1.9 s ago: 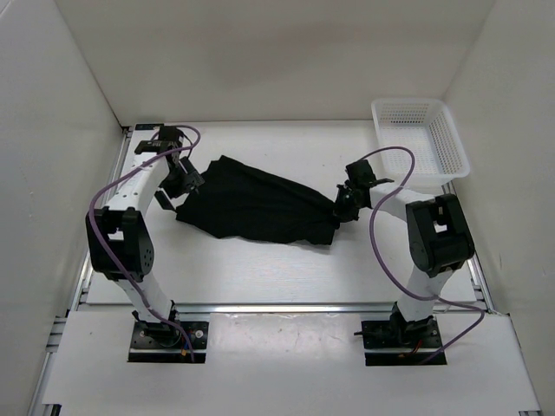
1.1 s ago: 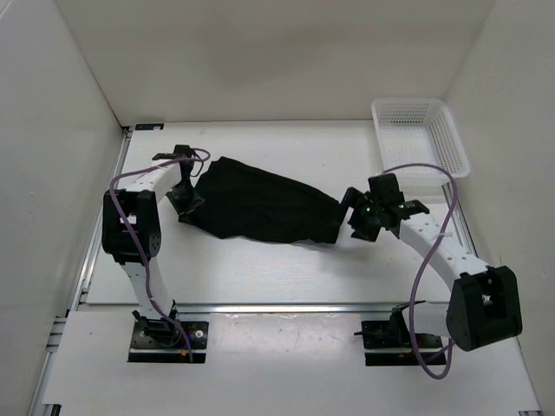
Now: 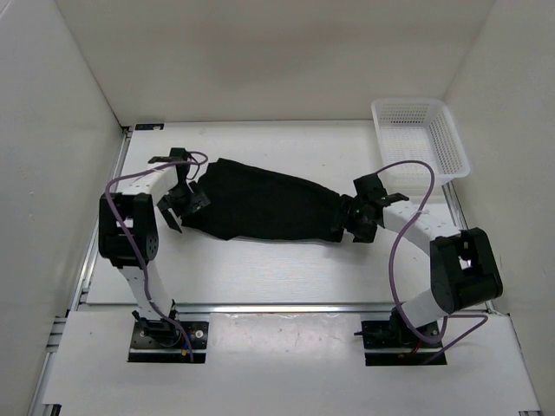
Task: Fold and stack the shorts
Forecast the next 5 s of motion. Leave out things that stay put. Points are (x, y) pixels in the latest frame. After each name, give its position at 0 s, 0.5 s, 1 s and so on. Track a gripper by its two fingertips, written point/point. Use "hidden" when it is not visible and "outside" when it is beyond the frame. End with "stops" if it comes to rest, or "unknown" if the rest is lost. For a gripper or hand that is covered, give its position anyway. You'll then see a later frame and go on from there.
black shorts: (258, 204) (257, 203) (264, 204) (268, 203) (261, 199) (262, 199) (286, 204) (284, 202) (252, 202) stops
robot's left gripper: (182, 230)/(204, 217) (175, 206)/(198, 191) (174, 209)/(198, 195) (189, 209)/(208, 198) (204, 214)/(204, 214) (207, 216)/(207, 216) (229, 217)/(229, 217) (217, 214)/(229, 209) (192, 204)/(206, 196) (195, 202)/(204, 197) (236, 177)/(256, 169)
robot's right gripper: (331, 230)/(353, 239) (325, 219)/(338, 223) (335, 216)/(335, 216) (346, 192)/(347, 192) (310, 173)/(310, 173) (307, 175)/(307, 175) (356, 187)/(356, 187) (333, 175)/(333, 175) (250, 181)/(273, 170) (303, 169)/(316, 167) (322, 206)/(336, 205)

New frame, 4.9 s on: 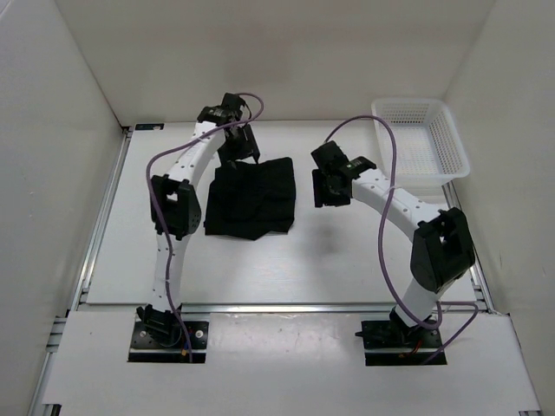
robot's left gripper: (236, 170)/(256, 162) (244, 185)/(256, 180) (254, 182)/(254, 182) (230, 175)/(230, 175) (202, 213)/(222, 199) (212, 216)/(228, 207) (224, 208)/(224, 208) (228, 174)/(228, 174) (212, 194)/(236, 184) (223, 196)/(243, 188) (234, 189)/(234, 189)
robot's right gripper: (321, 205)/(335, 204) (330, 203)/(345, 203) (332, 202)/(348, 202) (335, 204)/(350, 204) (336, 208)/(351, 208) stops

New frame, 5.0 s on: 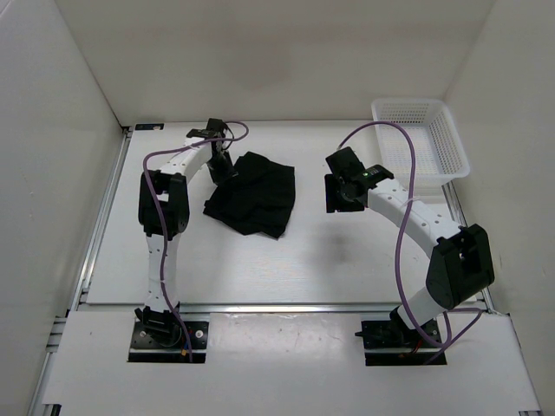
black shorts: (254, 194) (255, 193) (249, 180) (250, 177) (253, 178) (259, 183) (269, 205) (271, 207) (271, 205) (266, 203) (257, 204)
robot's left gripper: (234, 190)/(234, 189) (236, 178)/(237, 178) (246, 146)/(246, 146) (210, 163)/(232, 154) (196, 179)/(203, 175) (215, 202)/(215, 202) (207, 216)/(227, 206) (246, 206)/(270, 198) (251, 205)/(267, 200) (259, 198)/(260, 197) (228, 194)/(246, 187)
robot's right gripper: (332, 210)/(348, 209) (332, 210)/(348, 209) (332, 211)/(348, 210) (330, 221)/(350, 219) (276, 206)/(300, 209) (283, 205)/(285, 205) (301, 215)/(327, 216) (320, 200)/(349, 201) (328, 210)/(357, 209) (330, 210)/(360, 210) (332, 210)/(362, 210)

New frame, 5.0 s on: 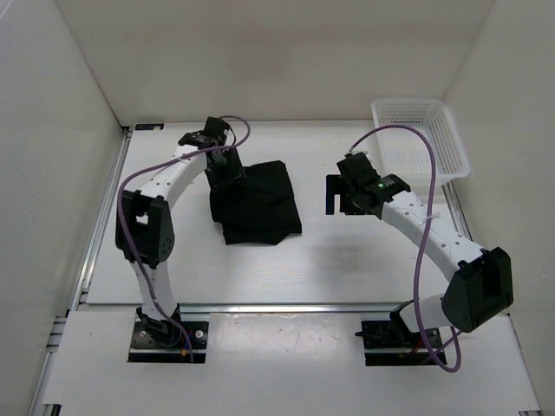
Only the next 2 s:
robot's left gripper: (229, 192)/(246, 186) (225, 180)/(238, 176) (235, 214)/(235, 214) (219, 181)/(244, 173) (171, 183)/(201, 172)
robot's right gripper: (332, 209)/(362, 209) (331, 212)/(355, 212) (287, 221)/(287, 221) (286, 204)/(313, 199) (351, 190)/(385, 192)

